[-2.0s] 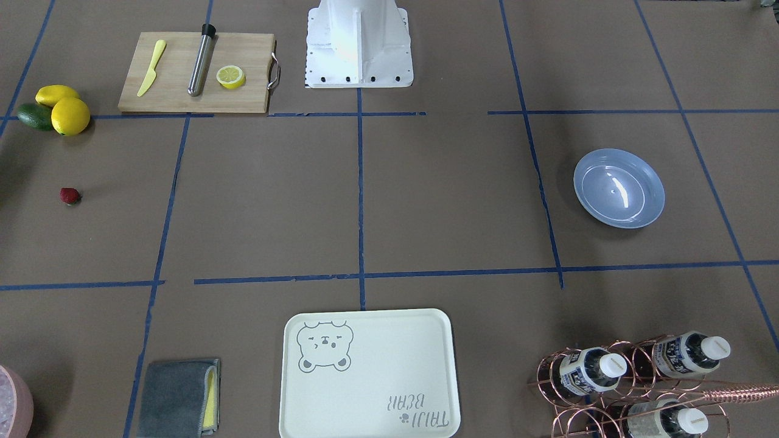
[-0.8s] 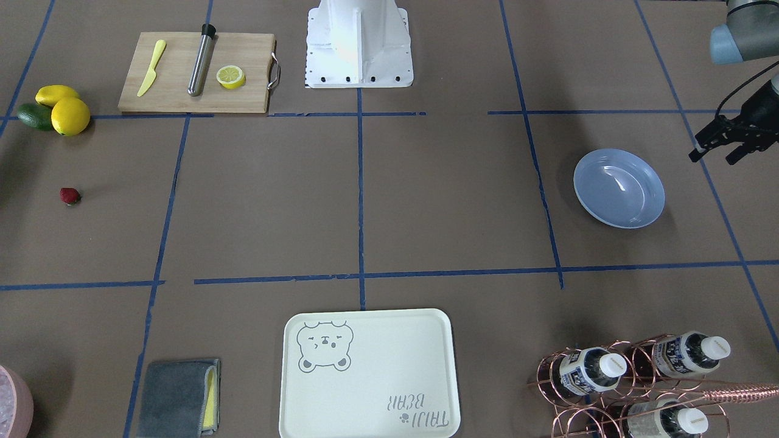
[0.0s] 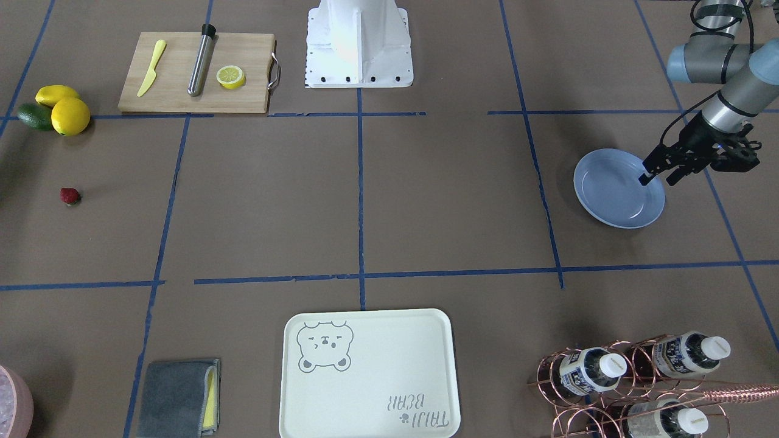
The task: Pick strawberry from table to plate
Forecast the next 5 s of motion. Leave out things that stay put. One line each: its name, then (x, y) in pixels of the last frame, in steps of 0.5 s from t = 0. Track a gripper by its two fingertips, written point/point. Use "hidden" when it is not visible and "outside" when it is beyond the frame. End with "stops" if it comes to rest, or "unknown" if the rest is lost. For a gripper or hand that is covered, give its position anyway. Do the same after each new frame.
light blue plate: (618, 189) (615, 183) (606, 169) (577, 167) (497, 173) (417, 180) (364, 186) stops
robot's left gripper: (668, 182)/(641, 181) (657, 189)/(644, 189) (646, 168)/(644, 167) (626, 172)/(624, 171) (515, 189)/(513, 189) (419, 176)/(417, 176) (406, 169)/(403, 170) (432, 167)/(405, 172) (479, 172)/(440, 178) (543, 181)/(498, 185) (557, 183)/(511, 188)
robot's right gripper: outside outside outside outside outside outside outside outside outside (62, 199)/(17, 202) (89, 195)/(45, 200)

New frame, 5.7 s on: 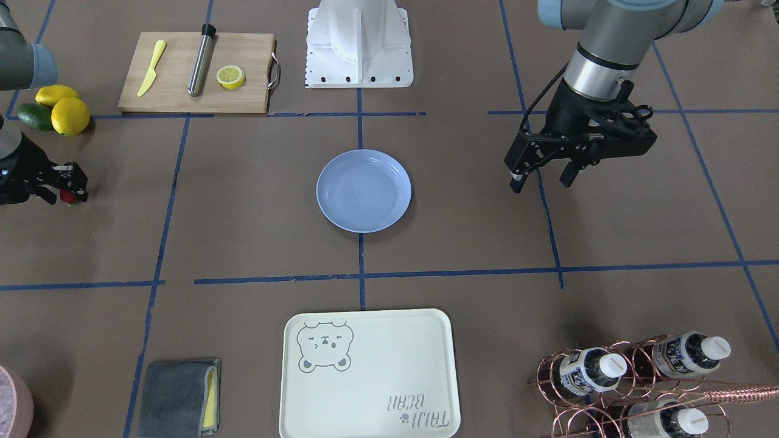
red strawberry: (71, 196) (77, 193) (93, 187) (188, 186) (283, 185) (360, 185) (359, 189) (358, 194) stops
robot's left gripper: (562, 185)/(517, 189) (563, 185)/(517, 189) (608, 191)/(559, 195) (728, 190)/(672, 190) outside/(778, 173) outside outside outside outside outside outside
robot's right gripper: (88, 199)/(53, 202) (79, 200)/(66, 201) (103, 192)/(89, 194) (197, 189)/(183, 190) (321, 183)/(308, 183) (373, 191)/(360, 190) (376, 192)/(364, 191) (373, 197)/(360, 196) (382, 197)/(340, 195) (276, 185)/(225, 186) (108, 191)/(47, 200)

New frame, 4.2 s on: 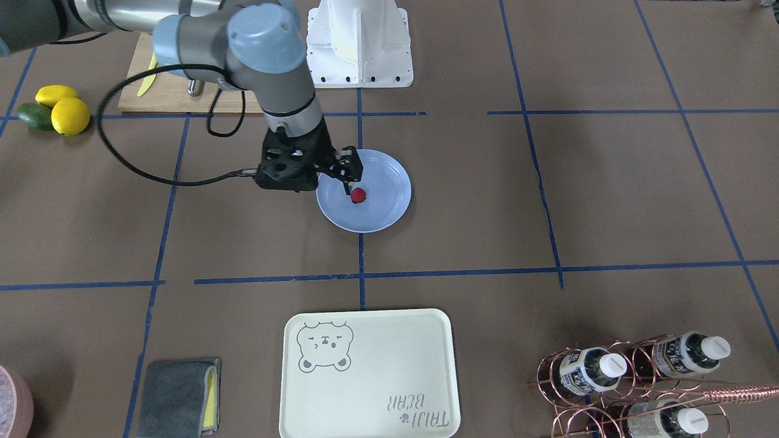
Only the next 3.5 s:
robot's right gripper: (348, 193)/(301, 191) (199, 185)/(143, 189) (18, 195)/outside outside outside outside outside outside

